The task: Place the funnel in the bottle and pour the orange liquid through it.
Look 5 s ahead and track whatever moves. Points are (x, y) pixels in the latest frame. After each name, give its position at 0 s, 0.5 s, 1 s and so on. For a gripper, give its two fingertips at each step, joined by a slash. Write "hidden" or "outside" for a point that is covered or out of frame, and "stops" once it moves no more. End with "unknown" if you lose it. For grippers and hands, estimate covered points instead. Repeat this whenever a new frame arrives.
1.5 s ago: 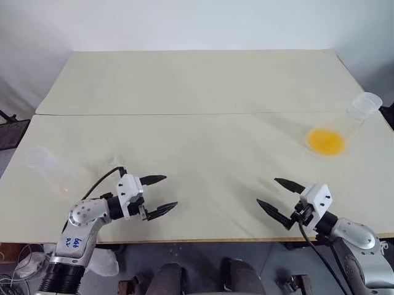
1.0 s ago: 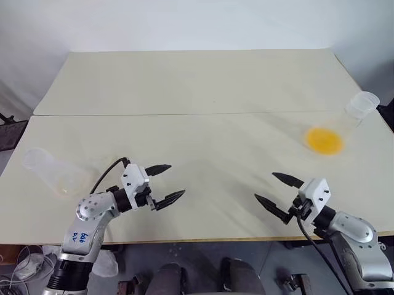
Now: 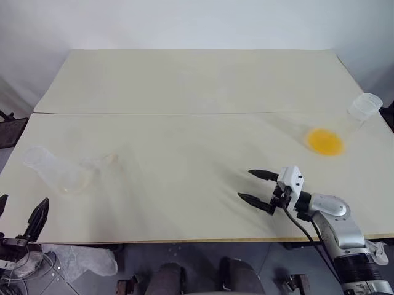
translucent plastic flask: (59, 172) (57, 173) (55, 173) (47, 158) (120, 111) (226, 151) (242, 161) stops
left gripper: (7, 195)/(48, 198) (15, 181)/(51, 183) (23, 168)/(54, 167) (20, 146)/(50, 146) (108, 94)/(127, 106) (231, 130)/(238, 150) (253, 142)/(258, 162) (256, 144)/(260, 173) (237, 134)/(243, 162) (184, 119)/(195, 143) (111, 131)/(132, 149)
right gripper: (248, 171)/(237, 193) (251, 173)/(239, 195) (253, 174)/(241, 196) (255, 175)/(243, 196) (260, 172)/(246, 193) (275, 177)/(258, 198) (295, 169)/(273, 188) (300, 165)/(276, 184) (300, 164)/(277, 183) (300, 167)/(278, 187) (293, 165)/(274, 186)

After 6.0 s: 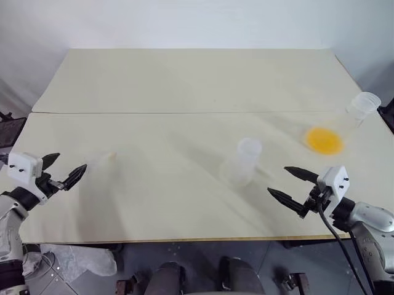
clear funnel: (106, 167) (105, 166) (100, 164) (106, 151) (173, 116) (197, 123) (221, 130) (238, 135) (239, 136) stops
left gripper: (60, 154)/(87, 164) (78, 152)/(97, 165) (89, 154)/(93, 162) (98, 140)/(103, 143) (167, 108)/(172, 112) (191, 114)/(195, 120) (215, 119)/(219, 127) (234, 124)/(237, 132) (236, 122)/(238, 131) (238, 120)/(239, 130) (240, 120)/(241, 130)
right gripper: (284, 167)/(267, 188) (287, 171)/(270, 190) (288, 169)/(270, 189) (288, 167)/(268, 186) (290, 171)/(270, 190) (293, 173)/(271, 192) (296, 176)/(272, 195) (297, 176)/(273, 195) (296, 177)/(271, 195) (295, 178)/(270, 195) (294, 179)/(268, 195)

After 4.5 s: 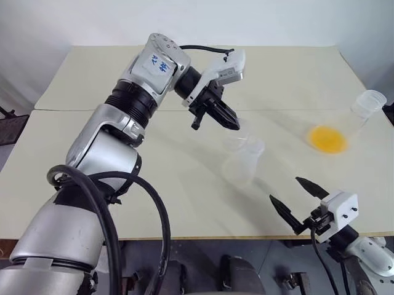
clear funnel: (239, 136) (242, 136) (250, 134) (255, 139) stops
left gripper: (238, 120)/(239, 130) (240, 120)/(241, 130) (259, 115)/(254, 134) (251, 106)/(246, 134) (220, 110)/(218, 138) (205, 142)/(204, 170) (204, 144)/(205, 173) (198, 148)/(202, 178) (198, 146)/(203, 175) stops
right gripper: (295, 178)/(270, 195) (294, 179)/(268, 195) (292, 180)/(266, 197) (308, 176)/(278, 190) (348, 170)/(312, 179) (387, 184)/(344, 183) (393, 161)/(367, 164) (388, 132)/(352, 143) (379, 104)/(348, 119) (371, 94)/(342, 106) (363, 93)/(342, 100)

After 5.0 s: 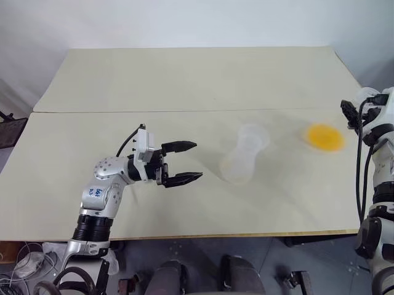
clear wide-mouth carafe: (342, 125) (338, 121) (321, 117) (316, 113) (318, 104) (320, 99) (318, 97) (317, 96) (316, 94) (315, 93) (311, 94)
left gripper: (197, 144)/(203, 173) (199, 142)/(204, 171) (207, 136)/(210, 165) (210, 135)/(211, 164) stops
right gripper: (363, 93)/(342, 100) (358, 93)/(335, 100) (332, 90)/(305, 102) (309, 91)/(288, 116) (292, 89)/(282, 119) (286, 90)/(280, 121) (280, 95)/(277, 124) (278, 97)/(275, 126) (276, 98)/(275, 127) (275, 99)/(275, 128) (271, 102)/(273, 130)

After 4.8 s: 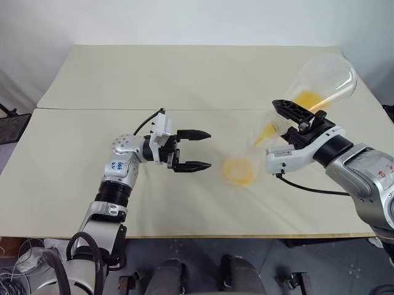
clear wide-mouth carafe: (312, 93) (310, 94) (311, 91) (313, 88) (313, 86) (313, 85) (313, 84) (318, 98) (333, 129) (341, 140) (344, 143)
left gripper: (211, 136)/(212, 165) (212, 136)/(212, 165) (213, 136)/(213, 165) (214, 136)/(214, 165) (213, 135)/(213, 165) (211, 134)/(211, 164) (210, 134)/(209, 163) (210, 133)/(209, 162) (209, 132)/(208, 162) (208, 130)/(209, 159) (207, 128)/(210, 155)
right gripper: (272, 101)/(274, 129) (270, 103)/(273, 130) (270, 101)/(274, 128) (270, 99)/(276, 126) (270, 99)/(275, 125) (270, 99)/(276, 125) (270, 98)/(276, 124) (297, 81)/(281, 112) (345, 101)/(323, 110) (370, 104)/(337, 113) (386, 94)/(347, 100)

